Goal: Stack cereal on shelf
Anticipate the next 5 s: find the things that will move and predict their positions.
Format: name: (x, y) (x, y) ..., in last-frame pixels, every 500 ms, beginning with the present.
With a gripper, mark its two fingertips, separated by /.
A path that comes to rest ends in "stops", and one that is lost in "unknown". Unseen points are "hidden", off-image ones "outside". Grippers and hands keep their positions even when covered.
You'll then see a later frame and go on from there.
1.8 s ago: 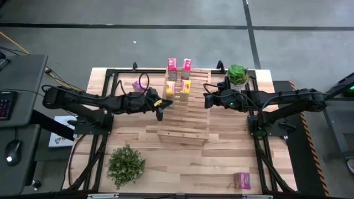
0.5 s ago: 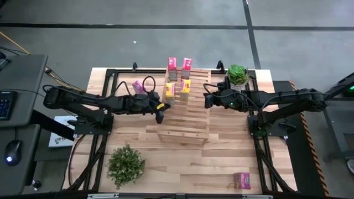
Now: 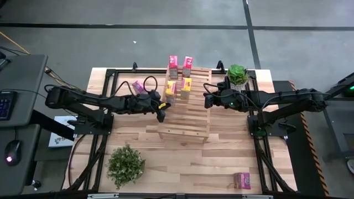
robot's left gripper: (170, 105)/(170, 105) (170, 104)/(170, 104) (165, 108)/(165, 108) (165, 95)/(165, 95) (166, 95)/(166, 95) (148, 74)/(149, 75) (137, 71)/(140, 79) (141, 80)/(139, 90) (142, 82)/(138, 91) stops

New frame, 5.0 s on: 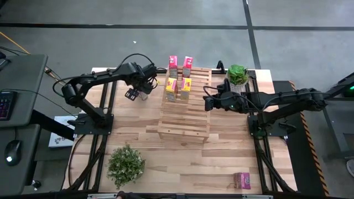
purple cereal box: (140, 90) (141, 90) (140, 86) (137, 76) (135, 65) (146, 81) (160, 104) (169, 118) (173, 116) (178, 115) (178, 115)
robot's left gripper: (142, 84)/(137, 92) (142, 86)/(137, 94) (142, 87)/(137, 94) (139, 84)/(137, 88) (130, 61)/(132, 66) (138, 71)/(140, 77) (155, 108)/(152, 113) (167, 113)/(162, 118) (172, 109)/(165, 116) (171, 109)/(165, 117) (153, 96)/(153, 103)
robot's right gripper: (203, 97)/(203, 97) (203, 99)/(203, 99) (203, 99)/(203, 99) (203, 99)/(203, 99) (203, 99)/(203, 99) (203, 99)/(203, 99) (204, 100)/(204, 100) (204, 100)/(204, 100) (204, 100)/(204, 100) (204, 100)/(204, 100) (198, 103)/(198, 103)

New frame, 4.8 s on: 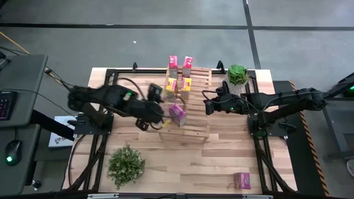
purple cereal box: (178, 115) (178, 115) (178, 115) (177, 114) (177, 113) (177, 112) (172, 110) (170, 111) stops
robot's left gripper: (164, 101)/(160, 110) (149, 105)/(149, 106) (160, 121)/(160, 121) (171, 119)/(171, 119) (171, 115)/(171, 115) (170, 115)/(170, 115) (167, 116)/(167, 116) (166, 114)/(166, 114) (164, 113)/(164, 113) (156, 110)/(156, 110) (147, 99)/(147, 99)
robot's right gripper: (203, 101)/(203, 101) (196, 113)/(196, 113) (191, 116)/(191, 116) (188, 116)/(188, 116) (181, 119)/(181, 119) (179, 117)/(179, 117) (177, 115)/(177, 115) (177, 115)/(177, 115) (175, 116)/(175, 116) (179, 116)/(179, 116) (205, 119)/(206, 119)

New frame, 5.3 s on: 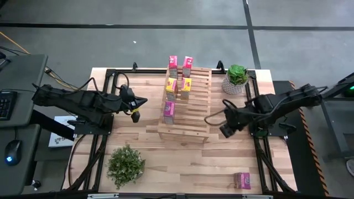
purple cereal box: (242, 181) (242, 181) (242, 181) (242, 181) (237, 180) (215, 166) (197, 116) (193, 113) (191, 113) (184, 108) (183, 108)
robot's right gripper: (224, 133)/(228, 131) (241, 162)/(252, 159) (240, 181)/(252, 178) (236, 181)/(248, 178) (240, 180)/(246, 178) (212, 155)/(213, 155) (204, 115)/(207, 112) (194, 113)/(198, 110) (192, 114)/(195, 110) (187, 112)/(194, 105) (198, 109)/(204, 101)

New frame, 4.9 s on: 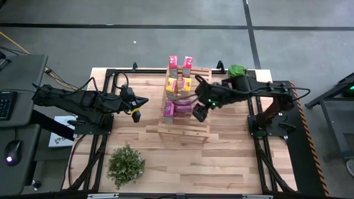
robot's right gripper: (193, 109)/(199, 101) (203, 108)/(204, 107) (193, 98)/(193, 98) (190, 100)/(190, 100) (189, 105)/(189, 105) (190, 107)/(190, 107) (191, 108)/(191, 108) (195, 95)/(196, 95) (194, 103)/(198, 96) (186, 115)/(191, 101) (185, 115)/(190, 101)

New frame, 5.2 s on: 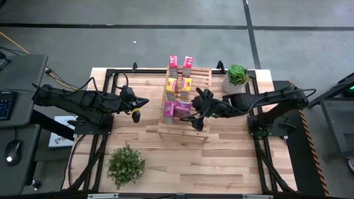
purple cereal box: (183, 110) (183, 110) (183, 110) (190, 112) (193, 112) (187, 109) (186, 110) stops
robot's right gripper: (186, 116)/(191, 102) (183, 115)/(188, 104) (184, 113)/(187, 106) (191, 111)/(194, 105) (193, 115)/(198, 109) (186, 111)/(193, 107) (185, 113)/(191, 109) (184, 116)/(191, 111) (181, 119)/(189, 112) (189, 122)/(195, 112) (208, 125)/(211, 119)

